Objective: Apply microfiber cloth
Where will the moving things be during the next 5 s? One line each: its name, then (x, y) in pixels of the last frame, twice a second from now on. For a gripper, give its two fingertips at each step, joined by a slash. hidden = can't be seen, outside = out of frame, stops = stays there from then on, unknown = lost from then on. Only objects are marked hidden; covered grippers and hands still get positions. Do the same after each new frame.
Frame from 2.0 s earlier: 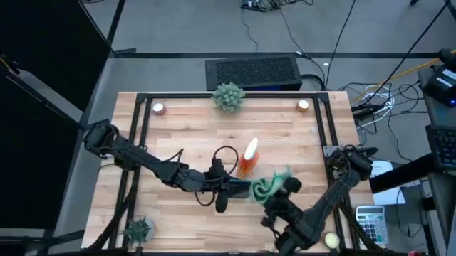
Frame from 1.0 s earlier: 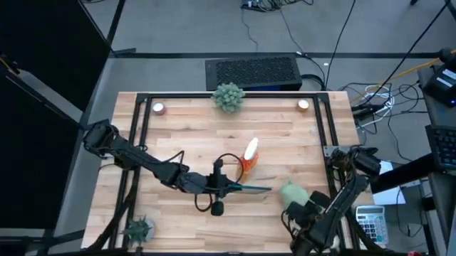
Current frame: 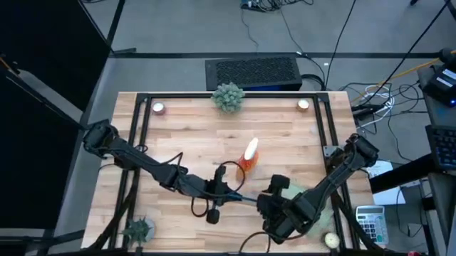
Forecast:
teal tablet: (256, 201) (256, 198) (260, 194) (263, 190) (265, 186) (266, 182) (266, 183) (268, 181) (266, 183) (262, 189) (257, 191)
green microfiber cloth: (304, 207) (304, 207) (304, 207) (304, 207) (304, 207) (304, 207) (304, 207) (297, 211) (278, 209) (254, 202) (253, 205)
left gripper: (242, 196)/(242, 200) (242, 193)/(241, 198) (233, 191)/(232, 200) (230, 191)/(229, 204) (249, 202)/(247, 215) (273, 201)/(270, 214) (287, 195)/(285, 202) (283, 202)/(282, 206) (267, 199)/(267, 202) (247, 186)/(247, 190) (254, 183)/(254, 187)
right gripper: (256, 207)/(261, 191) (260, 201)/(261, 196) (270, 200)/(271, 196) (278, 198)/(280, 195) (280, 195)/(282, 192) (282, 193)/(283, 190) (282, 194)/(284, 190) (284, 192)/(286, 188) (281, 195)/(282, 191) (272, 203)/(274, 200) (268, 206)/(271, 202)

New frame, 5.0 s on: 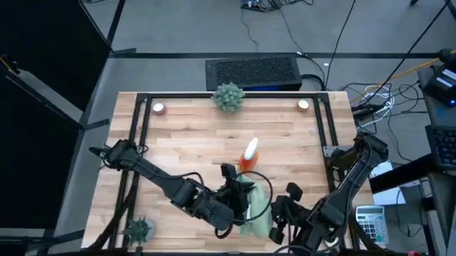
teal tablet: (257, 191) (253, 186) (249, 182) (247, 187) (244, 191) (240, 186) (240, 185) (241, 185) (242, 192) (252, 202) (267, 208)
green microfiber cloth: (253, 205) (237, 200) (222, 195) (238, 195) (234, 195) (235, 197) (228, 192) (224, 188) (215, 179) (214, 171) (205, 179)
left gripper: (254, 183)/(254, 187) (241, 183)/(241, 187) (227, 183)/(228, 187) (234, 179)/(234, 183) (229, 173)/(230, 177) (235, 178)/(235, 183) (229, 175)/(230, 178) (226, 171)/(227, 175) (218, 160)/(220, 164) (205, 166)/(207, 169) (203, 175)/(204, 178)
right gripper: (268, 206)/(271, 202) (265, 200)/(268, 197) (263, 195)/(266, 191) (258, 200)/(261, 196) (256, 202)/(260, 198) (253, 197)/(256, 193) (252, 196)/(255, 191) (253, 197)/(256, 193) (256, 202)/(259, 198) (268, 211)/(270, 207) (281, 218)/(283, 214)

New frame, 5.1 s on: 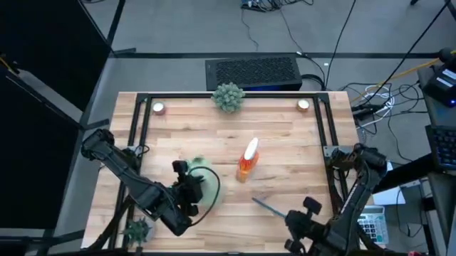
teal tablet: (270, 209) (262, 209) (253, 213) (222, 167) (221, 155) (220, 144) (218, 133) (208, 128) (199, 124) (198, 129) (219, 143)
green microfiber cloth: (202, 181) (194, 170) (180, 169) stops
left gripper: (203, 176)/(204, 180) (195, 163)/(197, 166) (192, 167)/(196, 182) (183, 177)/(191, 190) (188, 163)/(197, 172) (194, 149)/(203, 154) (197, 136)/(206, 138) (194, 128)/(200, 130) (191, 123)/(195, 125) (194, 129)/(197, 132) (219, 141)/(220, 145)
right gripper: (284, 219)/(286, 215) (274, 218)/(276, 215) (268, 221)/(270, 218) (236, 180)/(239, 177) (233, 168)/(237, 167) (231, 157)/(234, 157) (229, 149)/(232, 150) (228, 157)/(232, 154) (229, 175)/(233, 167) (241, 213)/(242, 197) (261, 180)/(265, 168)

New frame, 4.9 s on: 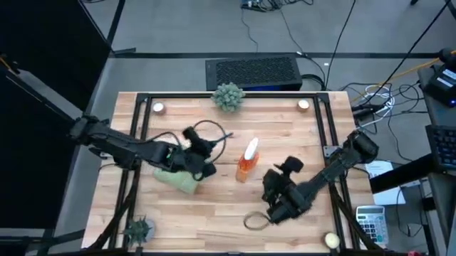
teal tablet: (216, 142) (227, 150) (227, 162) (223, 162) (225, 158) (225, 157) stops
orange spray bottle: (247, 161) (248, 162) (250, 169) (250, 176) stops
left gripper: (215, 140)/(217, 144) (227, 148)/(228, 151) (228, 158)/(229, 161) (224, 157)/(225, 161) (225, 153)/(226, 156) (226, 152)/(227, 155) (226, 151)/(227, 155) (226, 151)/(227, 155) (226, 151)/(227, 154) stops
right gripper: (263, 183)/(268, 171) (256, 172)/(260, 158) (255, 171)/(262, 151) (269, 181)/(271, 162) (266, 180)/(273, 166) (263, 187)/(271, 172) (261, 189)/(268, 174) (259, 185)/(266, 171) (258, 185)/(264, 168) (255, 184)/(262, 165) (248, 181)/(256, 160)

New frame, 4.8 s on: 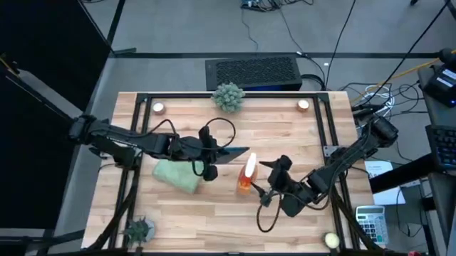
teal tablet: (228, 156) (229, 155) (242, 146) (246, 147) (245, 146) (240, 145) (224, 144) (209, 143) (200, 148) (193, 153) (191, 152)
orange spray bottle: (247, 176) (245, 176) (244, 177) (243, 177) (243, 177) (245, 177) (247, 176) (249, 174) (246, 162) (244, 152) (244, 152)
left gripper: (229, 150)/(229, 154) (230, 149)/(231, 152) (240, 140)/(240, 143) (243, 139)/(243, 143) (243, 139)/(243, 142) (238, 138)/(238, 142) (224, 137)/(224, 141) (209, 136)/(211, 140) (201, 142)/(202, 145) (194, 146)/(195, 149) (192, 145)/(193, 149)
right gripper: (250, 183)/(259, 162) (244, 179)/(253, 157) (241, 178)/(251, 157) (240, 177)/(249, 156) (246, 177)/(250, 158) (246, 182)/(249, 161) (244, 199)/(247, 179) (242, 216)/(244, 197) (246, 208)/(247, 189) (234, 202)/(233, 184) (206, 191)/(208, 175)

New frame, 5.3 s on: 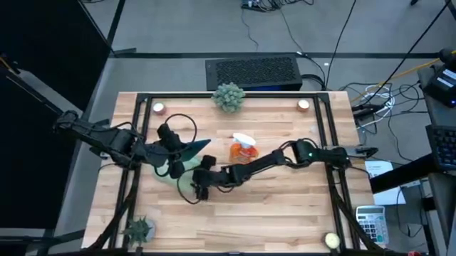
teal tablet: (190, 151) (191, 157) (197, 167) (218, 176) (222, 176) (223, 176) (224, 176) (223, 176) (223, 174) (222, 175) (220, 178)
green microfiber cloth: (180, 169) (198, 188) (217, 205) (216, 192) (212, 195) (206, 196) (207, 196) (203, 199) (211, 193) (217, 196) (214, 207)
left gripper: (190, 145)/(192, 149) (191, 150)/(192, 153) (196, 159)/(197, 163) (213, 171)/(213, 174) (217, 172)/(217, 175) (218, 171)/(218, 175) (217, 173)/(217, 176) (217, 170)/(217, 174) stops
right gripper: (190, 184)/(192, 169) (208, 193)/(210, 185) (228, 202)/(229, 199) (229, 190)/(232, 186) (227, 193)/(230, 188) (222, 195)/(224, 189) (224, 192)/(226, 186) (215, 196)/(217, 191) (223, 191)/(225, 186) (229, 193)/(231, 188) (226, 203)/(227, 198)

